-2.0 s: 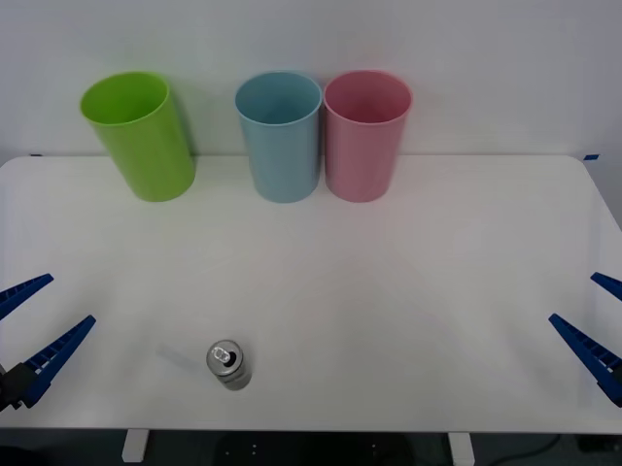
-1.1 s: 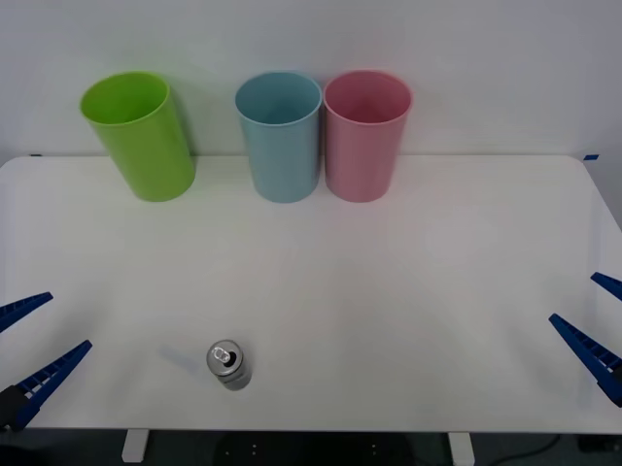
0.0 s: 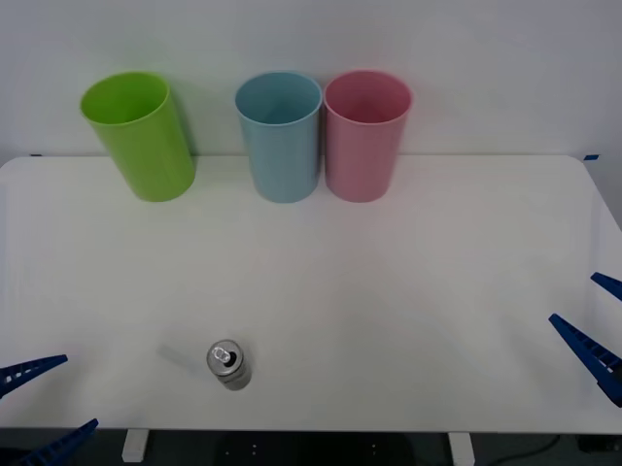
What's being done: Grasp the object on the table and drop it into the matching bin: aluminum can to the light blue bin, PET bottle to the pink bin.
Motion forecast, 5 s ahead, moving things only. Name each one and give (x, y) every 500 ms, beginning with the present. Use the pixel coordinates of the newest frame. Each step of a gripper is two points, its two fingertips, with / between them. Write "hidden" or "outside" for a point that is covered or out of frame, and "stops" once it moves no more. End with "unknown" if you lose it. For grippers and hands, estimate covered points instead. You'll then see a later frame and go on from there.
aluminum can: (228, 365) (228, 365) (228, 365) (228, 365) (228, 365) (228, 365) (228, 365) (228, 364) (228, 363) (222, 346) (214, 323)
robot's left gripper: (90, 417)/(61, 359) (128, 411)/(103, 355) (157, 409)/(131, 350) (182, 404)/(159, 347) (215, 399)/(190, 342) (236, 394)/(211, 338) (253, 388)/(228, 332) (258, 383)/(234, 329) (254, 373)/(238, 335) (247, 354)/(246, 350) (245, 327)/(243, 324)

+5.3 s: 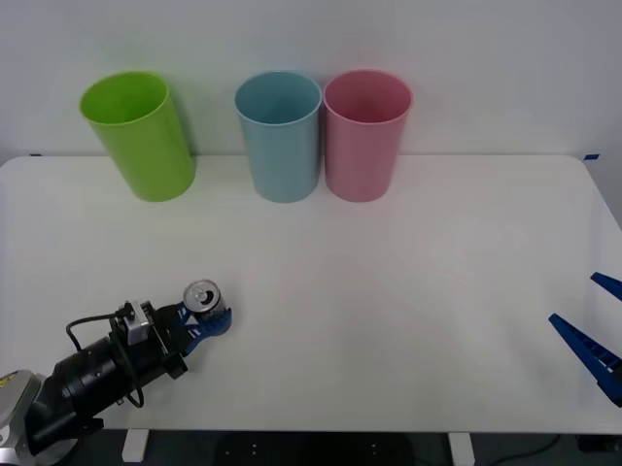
aluminum can: (208, 308) (191, 262) (180, 213) (177, 156) (190, 100) (221, 64) (247, 42) (266, 27) (276, 29) (278, 48) hidden
robot's left gripper: (226, 300)/(224, 297) (210, 255)/(207, 252) (194, 208)/(191, 206) (192, 145)/(189, 143) (203, 88)/(200, 87) (235, 53)/(231, 53) (259, 33)/(255, 33) (277, 25)/(273, 25) (285, 26)/(282, 25) (292, 24)/(272, 22) (309, 24)/(255, 21)

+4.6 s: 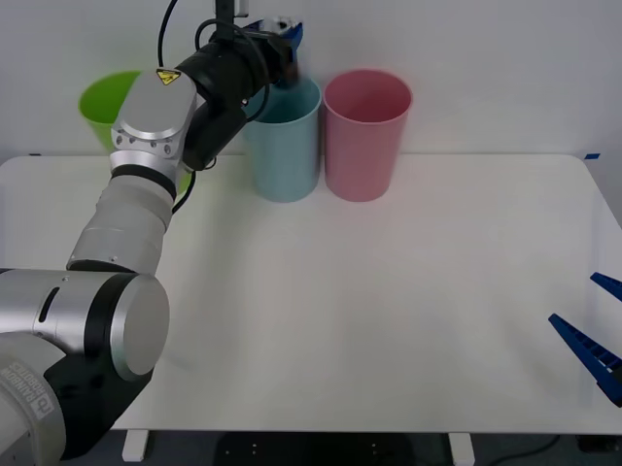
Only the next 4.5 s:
robot's left gripper: (296, 24)/(267, 21) (307, 25)/(254, 22) (294, 33)/(243, 33) (263, 61)/(214, 57) (235, 104)/(189, 91) (193, 146)/(152, 122) (141, 194)/(98, 162) (93, 239)/(48, 204) (76, 269)/(33, 235) (78, 274)/(37, 240)

